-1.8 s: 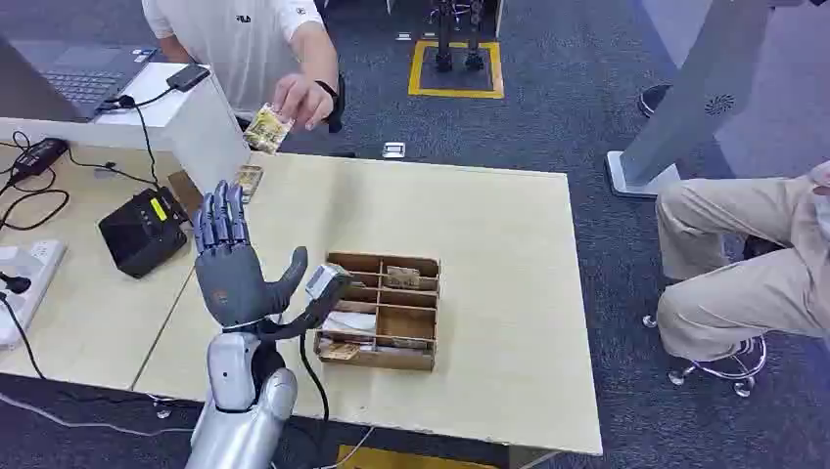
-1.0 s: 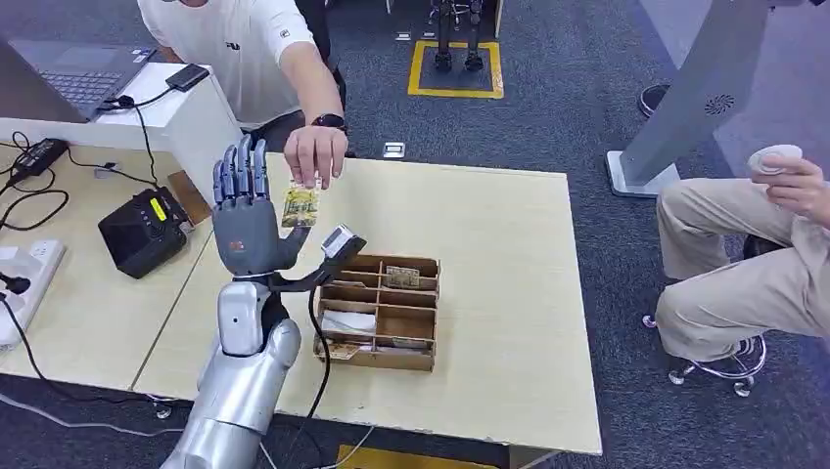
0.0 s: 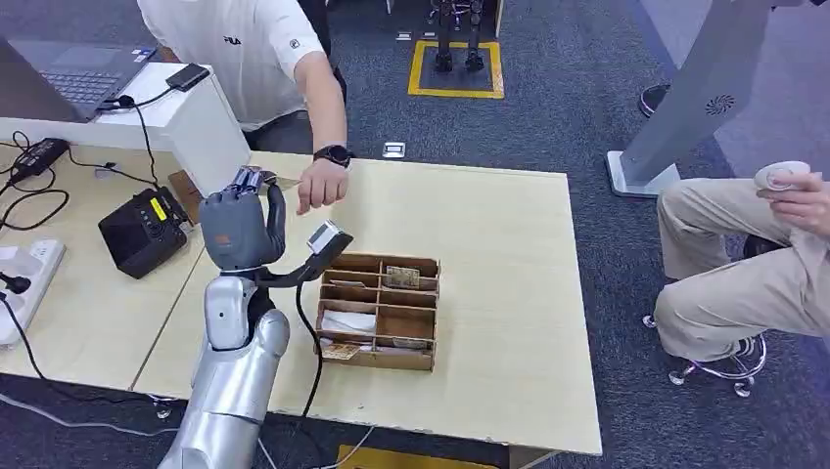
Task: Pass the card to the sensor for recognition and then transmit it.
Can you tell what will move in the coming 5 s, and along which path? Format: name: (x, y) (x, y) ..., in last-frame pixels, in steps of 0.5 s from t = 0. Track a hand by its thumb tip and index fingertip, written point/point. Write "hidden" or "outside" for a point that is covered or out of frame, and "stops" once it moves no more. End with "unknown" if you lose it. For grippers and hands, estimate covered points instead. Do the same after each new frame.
yellow picture card: (275, 187) (241, 193) (207, 208) (188, 242) (186, 280) hidden hidden hidden hidden (217, 262) (243, 197)
gray card reader: hidden hidden (250, 338) (250, 338) (243, 334) (231, 327) (222, 320) (214, 315) stops
robot hand: (274, 185)/(270, 175) (238, 195)/(232, 185) (202, 213)/(195, 203) (183, 248)/(178, 238) (185, 283)/(178, 273) (196, 300)/(187, 290) (209, 304)/(200, 294) (221, 305)/(212, 295) (224, 303)/(215, 293) (216, 270)/(200, 263) (240, 200)/(220, 189)
human hand with wristwatch on the left: (301, 198)/(301, 212) (306, 207)/(312, 214) (310, 214)/(320, 215) (299, 226)/(306, 231) (261, 266)/(267, 283) (251, 265)/(258, 288) (267, 230)/(275, 250) (281, 203)/(290, 219) (281, 201)/(290, 217) (269, 158)/(290, 188) (258, 147)/(292, 177)
human hand on the right: (774, 179)/(757, 193) (797, 230)/(784, 248) (812, 282)/(801, 302) (799, 313)/(789, 338) (786, 317)/(776, 346) (776, 316)/(764, 343) (766, 315)/(752, 340) (757, 315)/(741, 338) (786, 280)/(775, 299) (811, 190)/(797, 204) (757, 126)/(752, 142)

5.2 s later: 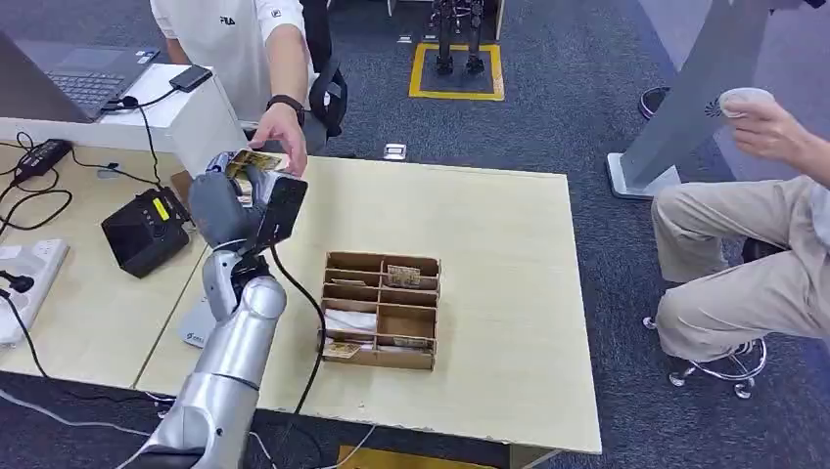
yellow picture card: (257, 165) (281, 135) (302, 172) (294, 181) (282, 187) stops
robot hand: (253, 168)/(232, 155) (281, 136)/(263, 122) (319, 170)/(278, 111) (319, 190)/(266, 126) (309, 230)/(249, 167) (318, 279)/(256, 204) (353, 339)/(315, 244) (394, 362)/(389, 275) (402, 351)/(419, 279) (392, 342)/(418, 277) (396, 353)/(417, 282)
human hand with wristwatch on the left: (254, 146)/(293, 175) (281, 130)/(302, 148) (302, 165)/(313, 168) (284, 170)/(291, 181) (271, 178)/(276, 191) stops
human hand on the right: (728, 104)/(728, 122) (715, 104)/(717, 119) (711, 114)/(711, 126) (744, 131)/(747, 150) outside outside outside outside outside outside outside

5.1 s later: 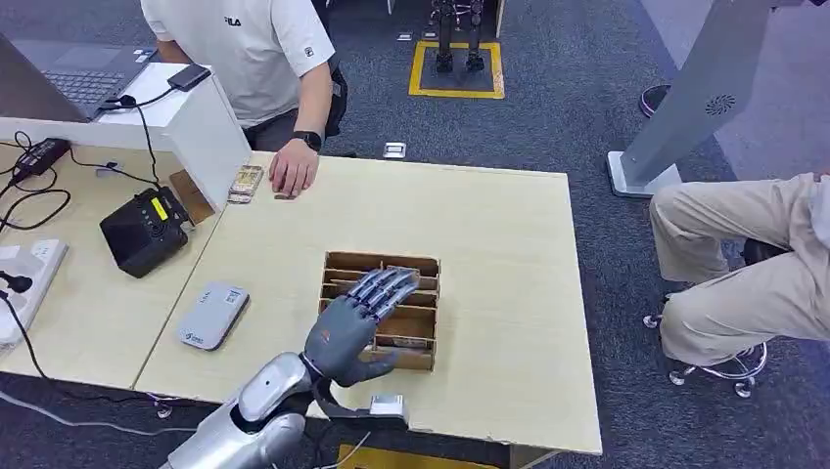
wooden card organizer: (379, 311) (379, 311) (379, 311) (379, 307) (380, 302) (381, 301) (382, 301) (382, 301) (383, 299) stops
robot hand: (397, 356)/(418, 284) (388, 354)/(412, 287) (380, 352)/(406, 290) (372, 350)/(402, 291) (367, 342)/(396, 287) (354, 329)/(381, 273) (344, 320)/(368, 263) (339, 317)/(361, 260) (336, 312)/(353, 265) (336, 306)/(343, 282) (336, 305)/(342, 284)
human hand with wristwatch on the left: (271, 180)/(276, 192) (271, 180)/(276, 192) (271, 180)/(276, 192) (271, 180)/(276, 192) (271, 180)/(276, 192) (271, 180)/(276, 192) (287, 194)/(294, 206) (314, 216)/(322, 230) (330, 235)/(340, 248) (330, 247)/(341, 257) (327, 253)/(345, 263)

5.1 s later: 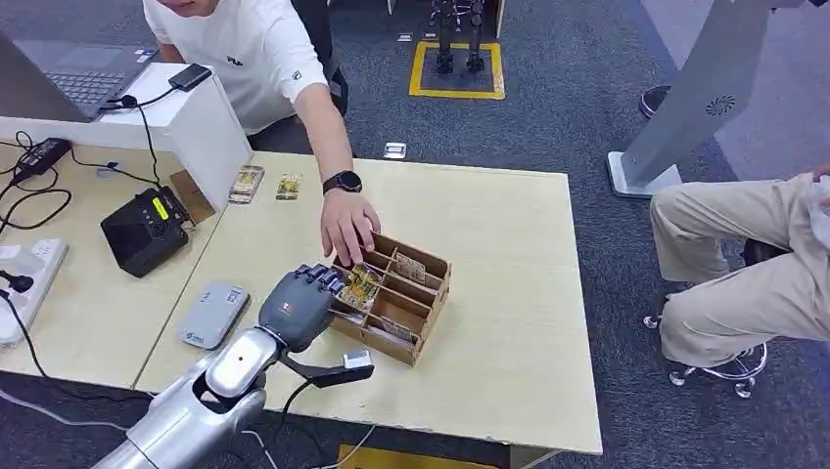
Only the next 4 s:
yellow picture card: (344, 304) (343, 306) (344, 303) (347, 282) (339, 255) (329, 219) (324, 190) (324, 151) (301, 171)
yellow picture card: (361, 285) (361, 274) (363, 230) (371, 224) (374, 233) stops
robot hand: (336, 306)/(342, 284) (336, 306)/(341, 289) (335, 304)/(339, 289) (336, 289)/(335, 276) (327, 263)/(324, 250) (316, 228)/(310, 215) (314, 201)/(306, 188) (335, 194)/(304, 154) (337, 203)/(276, 147)
human hand with wristwatch on the left: (327, 254)/(346, 264) (328, 249)/(357, 259) (355, 215)/(364, 216) (358, 206)/(370, 215) (354, 202)/(373, 217) (344, 192)/(375, 223) (344, 180)/(347, 196) (340, 139)/(336, 152) (298, 162)/(302, 173)
human hand on the right: (816, 172)/(820, 203) (816, 172)/(820, 203) outside outside (825, 143)/(820, 174) (815, 136)/(808, 164) (812, 115)/(774, 127) (819, 115)/(781, 124) outside

